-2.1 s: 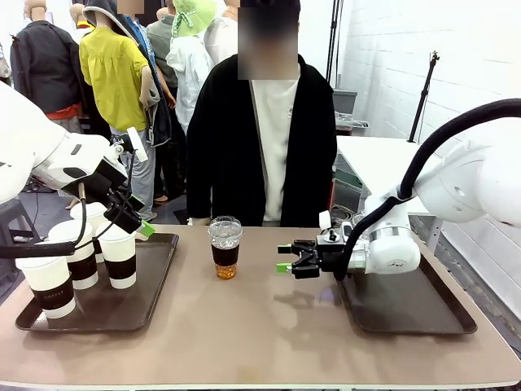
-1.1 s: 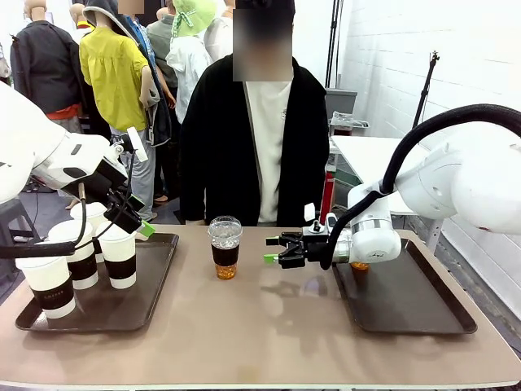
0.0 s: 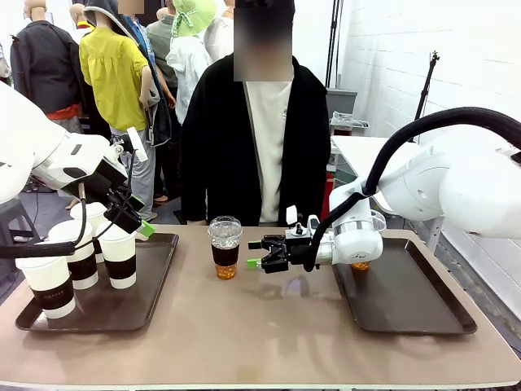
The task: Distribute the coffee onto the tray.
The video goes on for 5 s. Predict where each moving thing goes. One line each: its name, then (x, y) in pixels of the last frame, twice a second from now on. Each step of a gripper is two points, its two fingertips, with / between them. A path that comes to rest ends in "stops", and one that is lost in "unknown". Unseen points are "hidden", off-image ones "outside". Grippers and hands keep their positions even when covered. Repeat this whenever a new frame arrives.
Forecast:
clear plastic iced coffee cup with black sleeve: (225, 247) (225, 247) (225, 247) (225, 247) (225, 247) (224, 246) (226, 244) (249, 238) (294, 244) (309, 247) (325, 249)
robot's right gripper: (250, 247)/(248, 262) (243, 247)/(241, 263) (238, 244)/(236, 260) (236, 242)/(231, 258) (229, 242)/(225, 257) (224, 243)/(220, 255) (223, 243)/(220, 253) (246, 234)/(245, 245) (297, 244)/(299, 256) (311, 247)/(312, 259) (317, 247)/(318, 260)

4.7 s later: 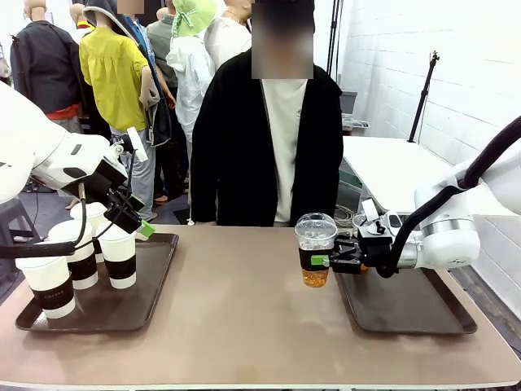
clear plastic iced coffee cup with black sleeve: (315, 248) (335, 251) (370, 261) (374, 267) stops
robot's right gripper: (310, 247)/(311, 260) (331, 249)/(332, 261) (363, 258)/(364, 270) (370, 268)/(371, 281) (372, 264)/(372, 277) (370, 268)/(371, 281) (369, 270)/(371, 286) (378, 274)/(380, 293) (398, 274)/(400, 293) stops

